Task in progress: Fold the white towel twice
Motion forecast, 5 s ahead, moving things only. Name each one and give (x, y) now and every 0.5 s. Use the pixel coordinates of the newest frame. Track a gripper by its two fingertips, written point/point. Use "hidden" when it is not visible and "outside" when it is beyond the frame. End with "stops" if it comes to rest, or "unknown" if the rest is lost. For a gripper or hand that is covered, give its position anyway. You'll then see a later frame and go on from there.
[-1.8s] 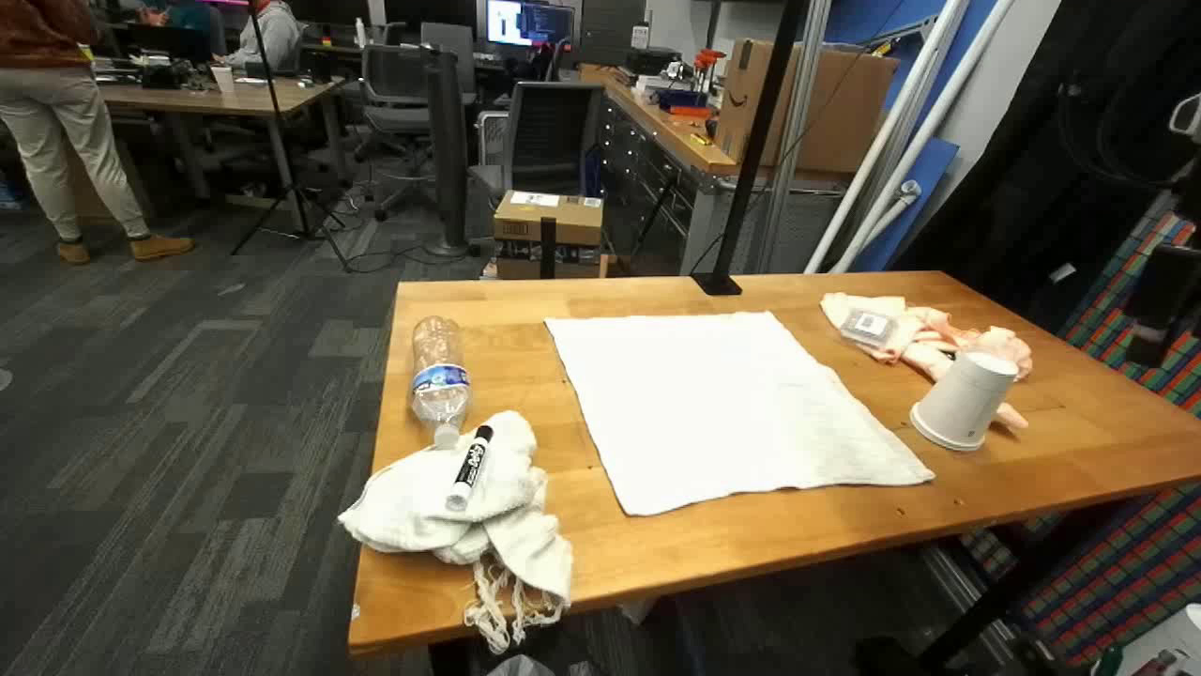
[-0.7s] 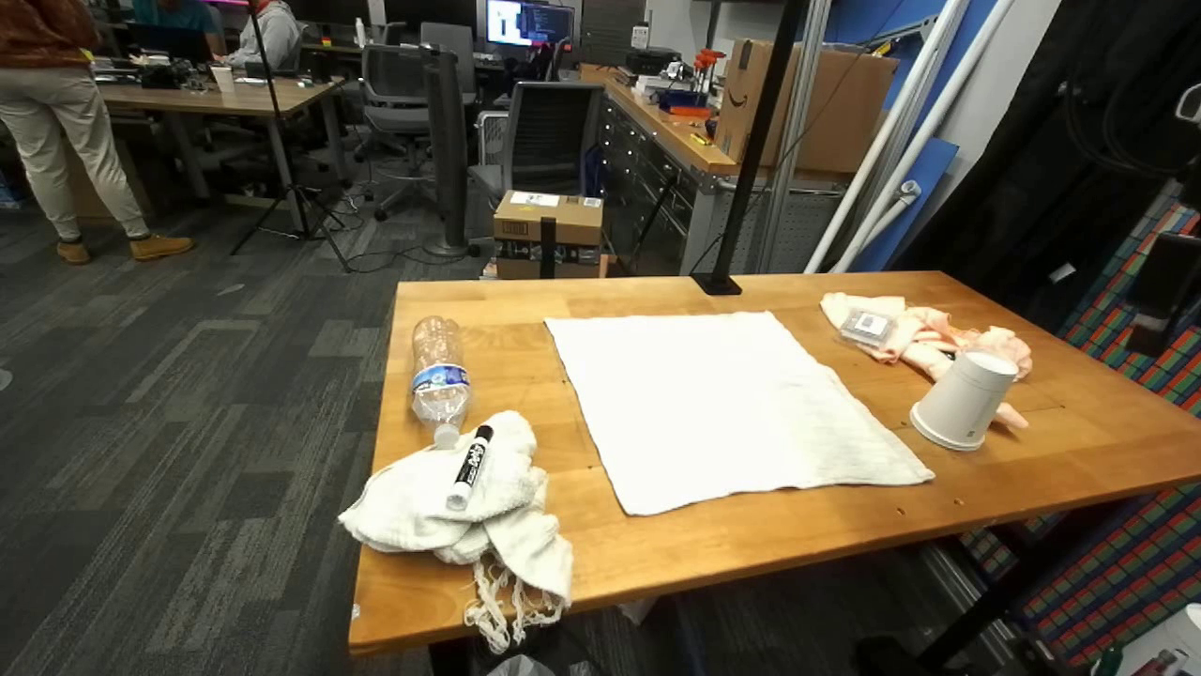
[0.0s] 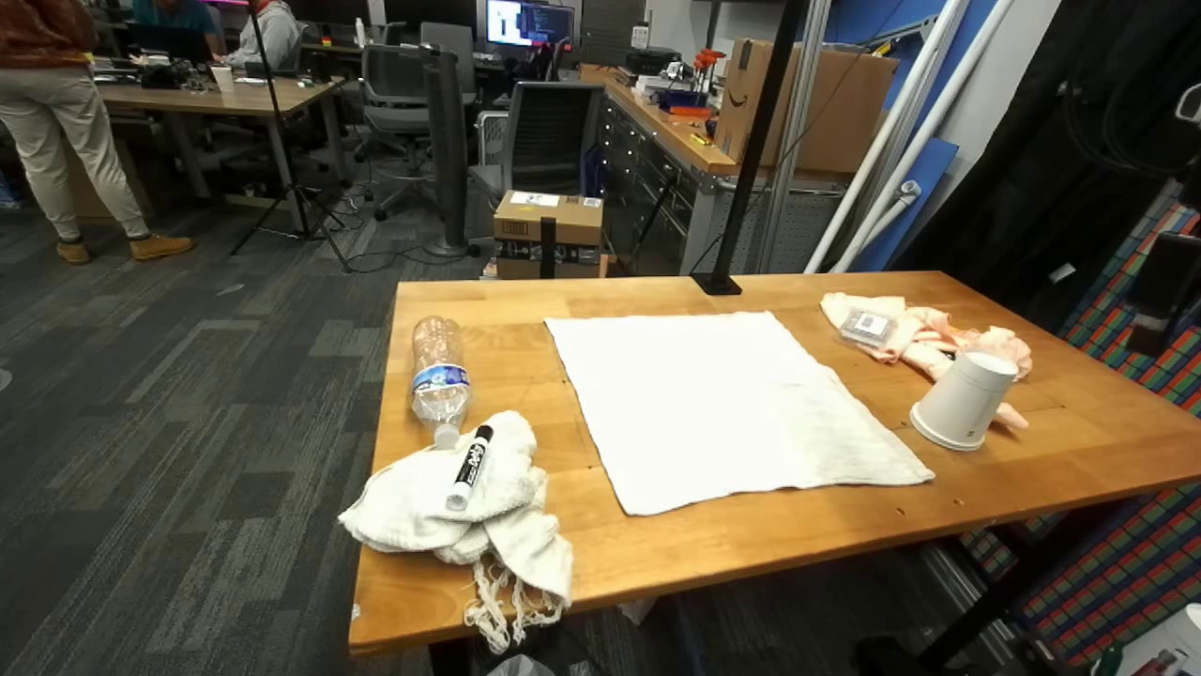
gripper: outside/(1150, 351) outside/(1150, 351) (1199, 331)/(1135, 353) (1088, 338)/(1016, 341) (995, 363)/(913, 362) (967, 402)/(881, 400) (951, 417)/(870, 401) (937, 443)/(861, 422) (942, 459)/(868, 438) (934, 473)/(864, 453) (908, 464)/(877, 456)

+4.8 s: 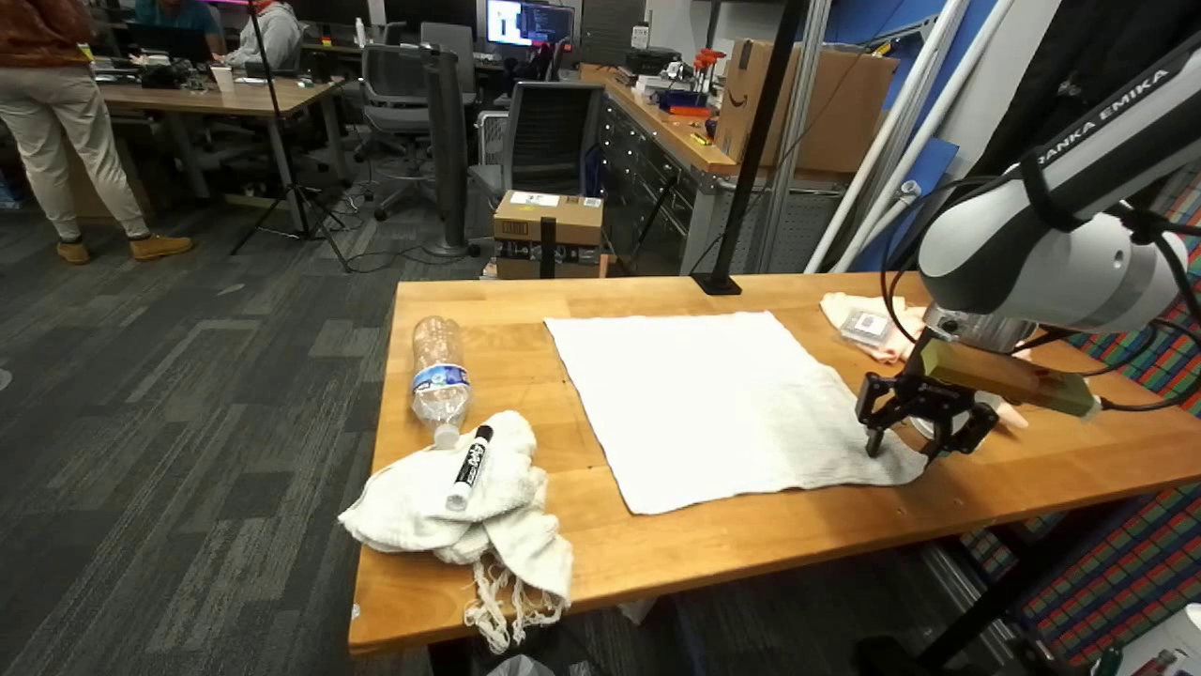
white towel: (719, 407) (726, 411) (731, 414) (730, 415) (723, 412) (710, 406) (693, 400) (678, 393) (669, 385) (663, 380) (657, 374)
gripper: (919, 468)/(871, 455) (896, 459)/(891, 458) (905, 468)/(899, 467) (898, 458)/(892, 458) (859, 418)/(854, 418) (802, 374)/(797, 374) (745, 339)/(740, 339) (695, 310)/(691, 311) (667, 298)/(663, 299) (648, 298)/(644, 299) (617, 301)/(614, 301)

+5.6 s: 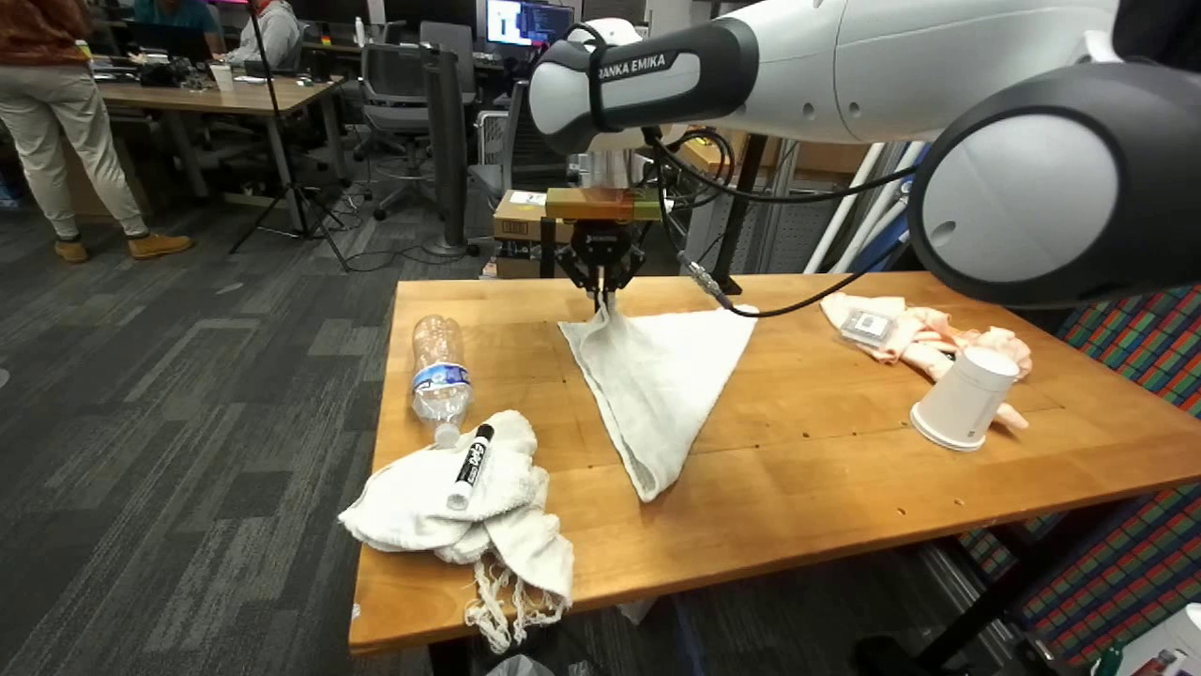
gripper: (607, 314)/(603, 314) (601, 311)/(597, 311) (603, 311)/(571, 310) (658, 295)/(606, 291) (723, 279)/(673, 273) (748, 285)/(698, 280) (779, 290)/(729, 287) (786, 301)/(736, 297) (777, 318)/(729, 315) (763, 319)/(715, 316) (763, 325)/(716, 322)

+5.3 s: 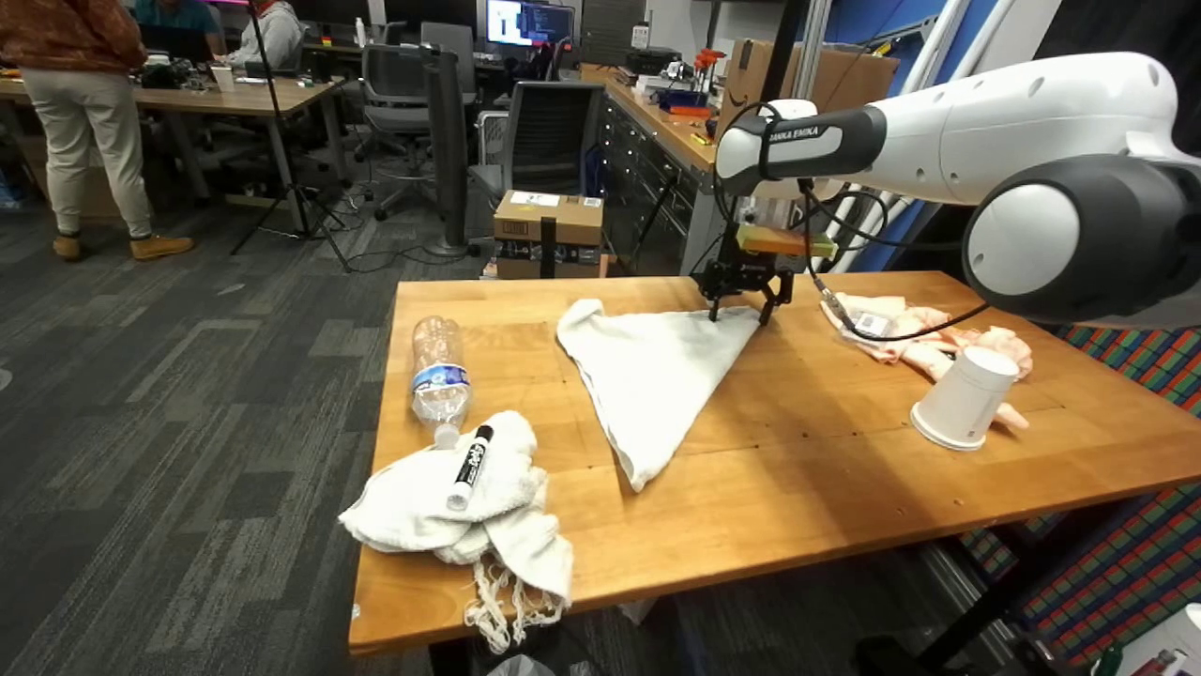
white towel: (653, 370) (654, 369) (655, 368) (655, 362) (656, 356) (656, 357) (654, 361) (653, 364) (649, 375) (646, 384) (644, 393)
gripper: (765, 326)/(718, 323) (750, 328)/(728, 326) (722, 324)/(716, 324) (711, 293)/(705, 293) (708, 266)/(701, 267) (700, 273)/(693, 274) (696, 279)/(689, 280) (703, 311)/(694, 312) (691, 338)/(682, 339) (676, 361)/(666, 361) (675, 370)/(665, 370)

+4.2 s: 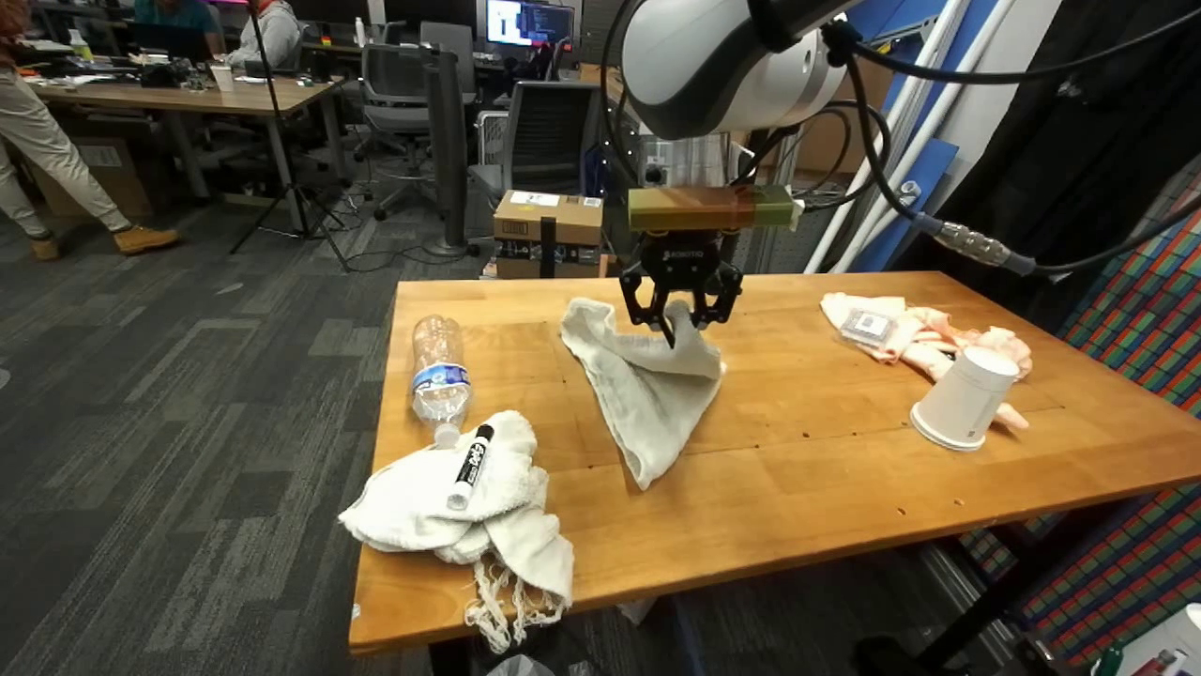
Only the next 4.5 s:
white towel: (647, 379) (646, 388) (644, 396) (640, 407) (617, 453) (602, 479) stops
white fringed cloth: (471, 518) (471, 518) (471, 518) (471, 518) (468, 520) (441, 528) (422, 531) stops
black and white Expo marker: (469, 468) (469, 468) (469, 468) (469, 468) (465, 468) (433, 470) (413, 473) stops
gripper: (684, 349)/(674, 349) (673, 365)/(664, 365) (677, 379)/(668, 379) (647, 421)/(638, 420) (587, 499)/(575, 496) (573, 542)/(515, 522) (579, 563)/(495, 532) (609, 473)/(525, 450) (677, 353)/(583, 330) (715, 358)/(618, 334)

